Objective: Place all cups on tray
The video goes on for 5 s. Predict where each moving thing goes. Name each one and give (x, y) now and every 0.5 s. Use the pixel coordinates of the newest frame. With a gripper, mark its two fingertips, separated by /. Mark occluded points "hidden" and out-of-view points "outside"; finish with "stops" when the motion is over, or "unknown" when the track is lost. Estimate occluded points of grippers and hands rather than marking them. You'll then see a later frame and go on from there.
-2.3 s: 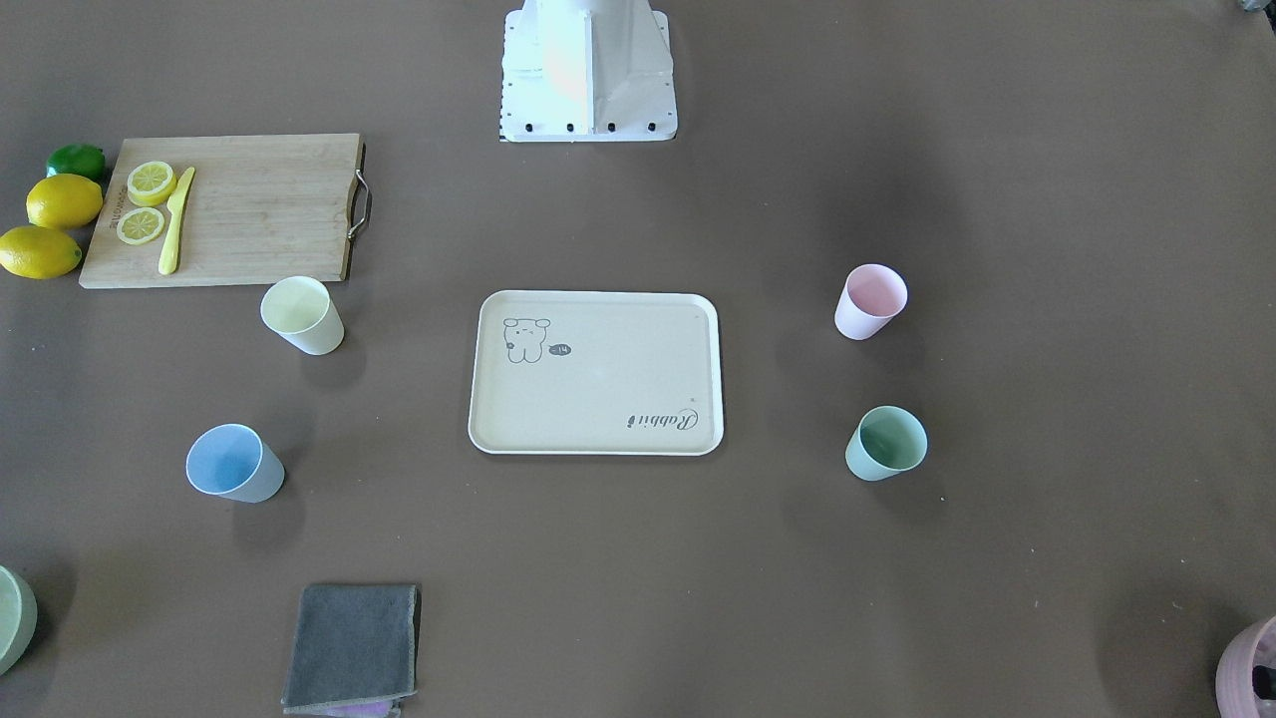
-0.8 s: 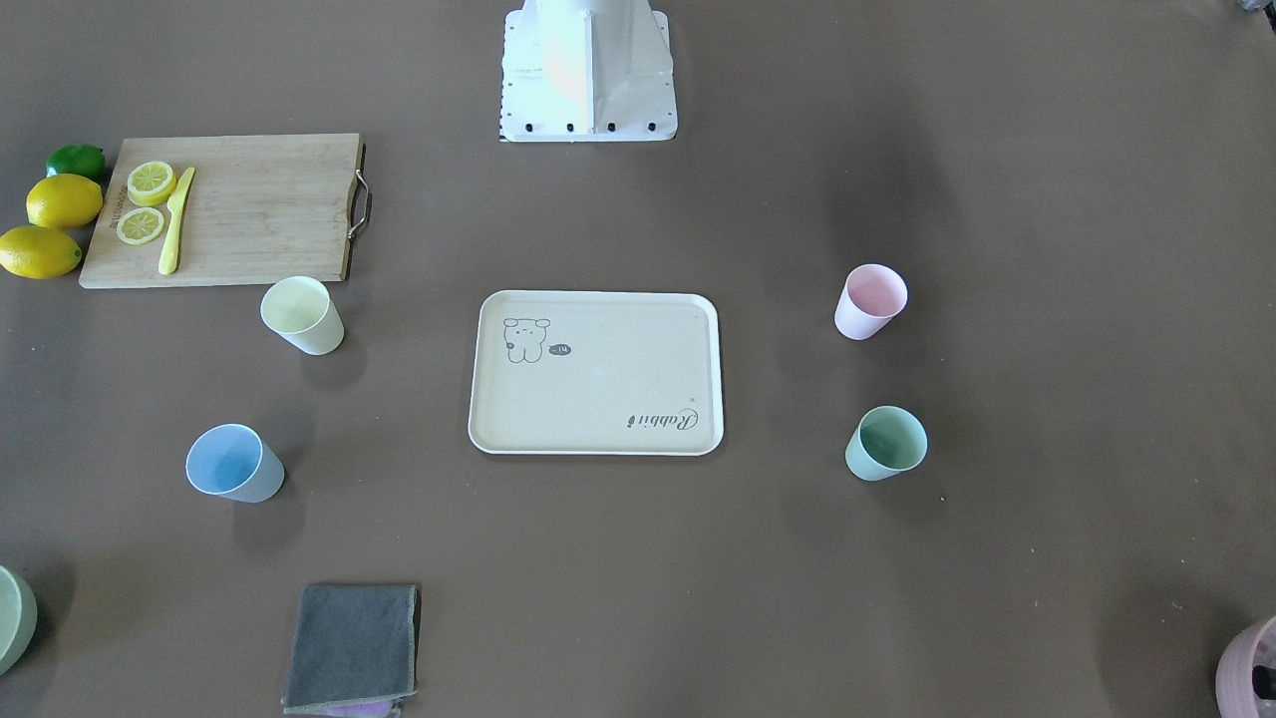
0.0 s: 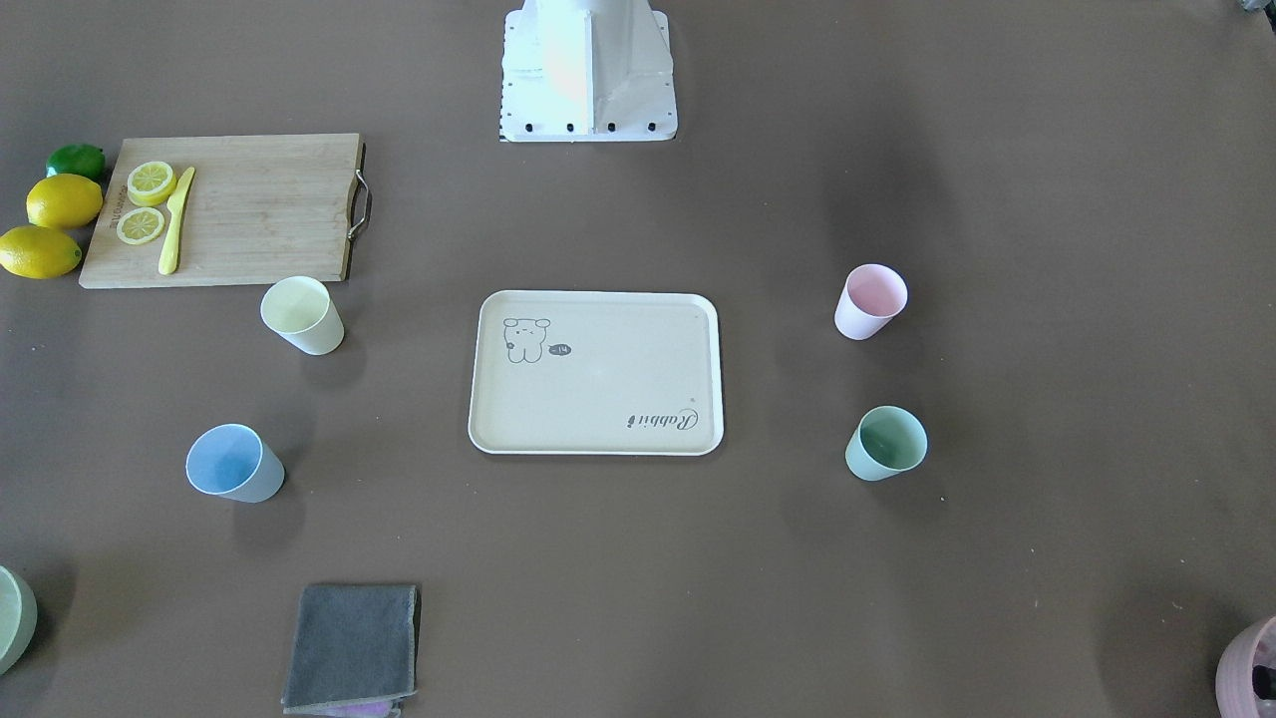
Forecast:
pale yellow cup: (303, 315) (303, 315) (303, 315) (303, 315) (308, 316) (325, 318) (342, 320) (374, 320) (459, 319) (507, 325) (512, 327)
pink cup: (869, 301) (869, 301) (869, 301) (869, 301) (869, 301) (869, 301) (869, 301) (869, 301) (865, 301) (823, 300) (761, 300)
robot's left gripper: outside outside outside/(1236, 244) (1160, 292)/(1090, 282) (1043, 314)/(976, 304) (1006, 326)/(938, 318) (986, 323)/(919, 317) (937, 317)/(878, 311) (904, 316)/(863, 311) (842, 311)/(840, 310) (764, 305)/(761, 304)
robot's right gripper: outside outside outside (120, 299)/(40, 315) (266, 305)/(193, 317) (298, 307)/(234, 317) (287, 321)/(247, 326) (345, 326)/(342, 327) (446, 318)/(444, 318) (483, 330)/(480, 330) (490, 328)/(455, 329)

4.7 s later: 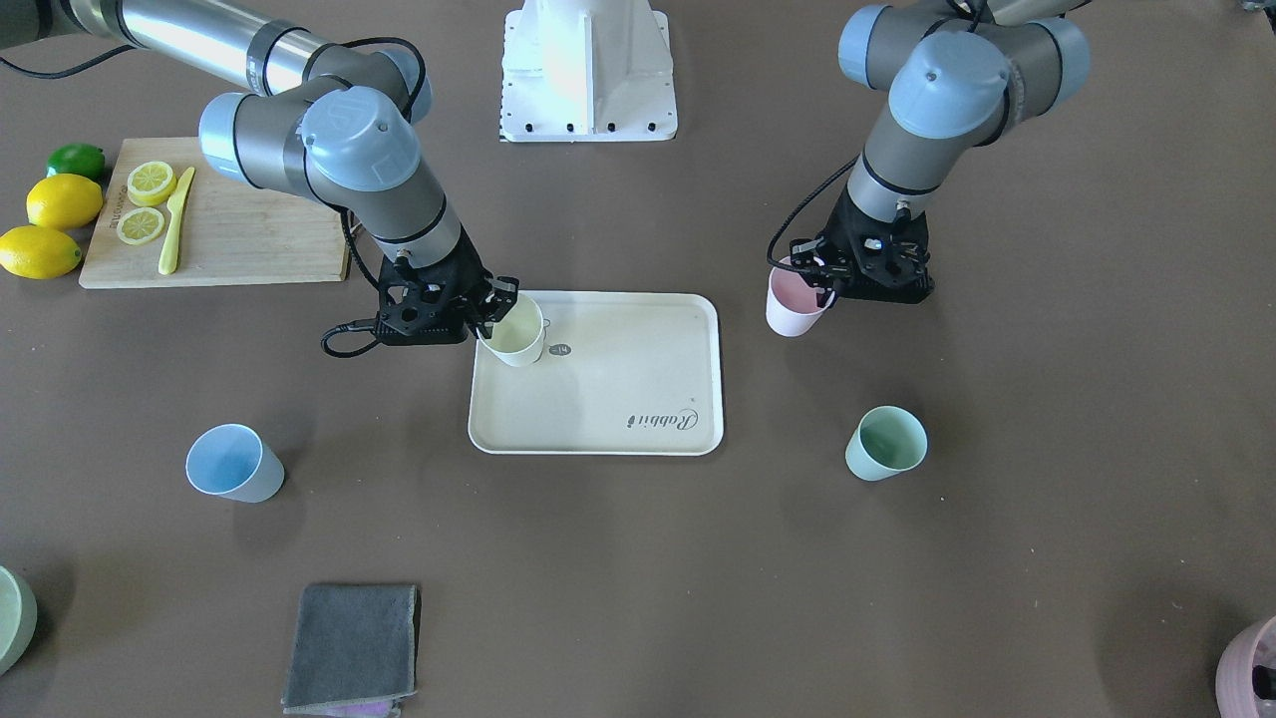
pink cup: (797, 299) (742, 301) (688, 303) (682, 309) stops
blue cup: (235, 463) (235, 463) (235, 463) (235, 463) (255, 461) (287, 458) (363, 449) (434, 418) (501, 389) stops
green cup: (885, 443) (885, 443) (885, 443) (885, 443) (885, 443) (885, 443) (885, 443) (885, 443) (880, 441) (807, 416) (735, 391)
robot's left gripper: (816, 306)/(814, 306) (736, 306)/(734, 306) (699, 312)/(697, 312) (696, 323)/(693, 323) (724, 327)/(677, 324) (812, 360)/(737, 354) (939, 420)/(859, 409) (986, 467)/(908, 455) (955, 468)/(884, 457) (899, 458)/(891, 457) (783, 412)/(781, 412)
robot's right gripper: (487, 332)/(481, 332) (463, 330)/(411, 332) (281, 394)/(200, 403) (192, 463)/(107, 470) (222, 467)/(140, 471) (245, 455)/(187, 459) (336, 447)/(333, 447) (445, 405)/(443, 405) (472, 387)/(470, 387) (485, 385)/(465, 384) (442, 379)/(373, 380)

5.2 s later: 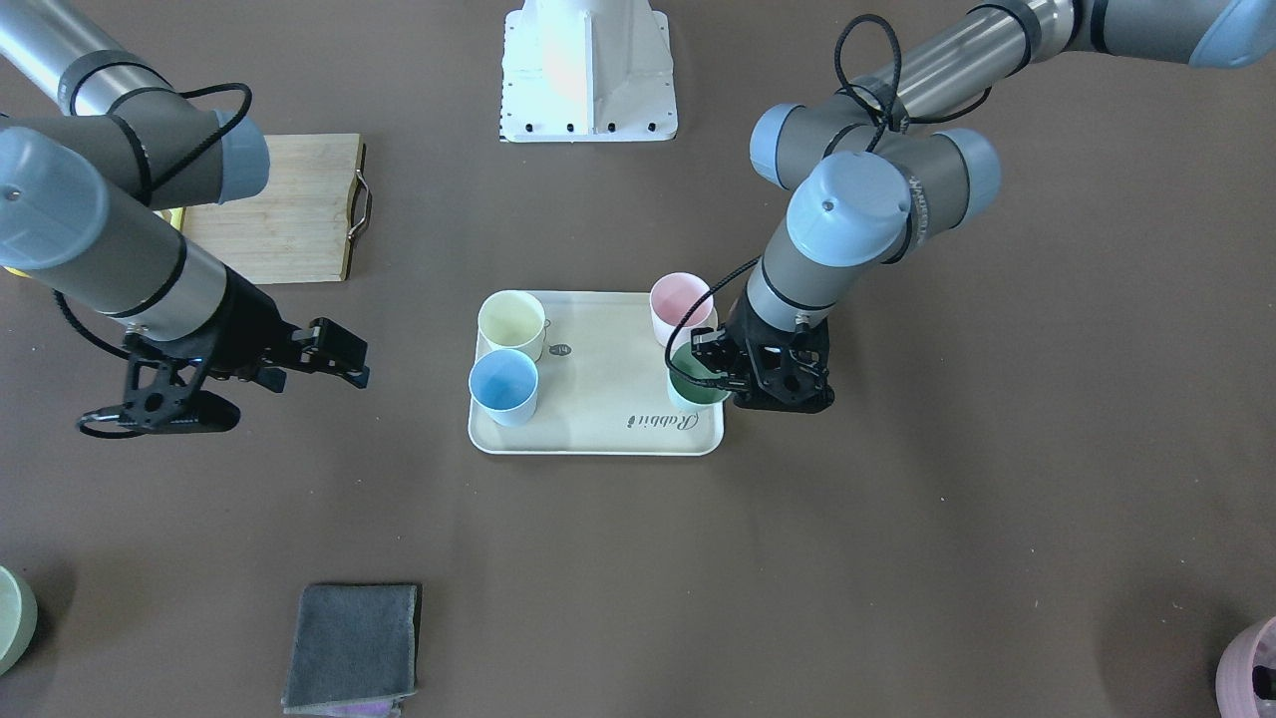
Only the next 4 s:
green cup: (700, 379) (688, 386) (677, 393) stops
robot's left gripper: (722, 386)/(720, 385) (676, 372)/(674, 372) (691, 400)/(688, 399) (750, 410)/(695, 404) (1066, 360)/(967, 343) outside/(1218, 276) outside/(1233, 254) outside/(1212, 248) outside/(1256, 242)
robot's right gripper: (365, 380)/(288, 384) (263, 376)/(184, 384) (256, 375)/(177, 383) (231, 374)/(150, 381) (32, 367)/outside outside outside stops

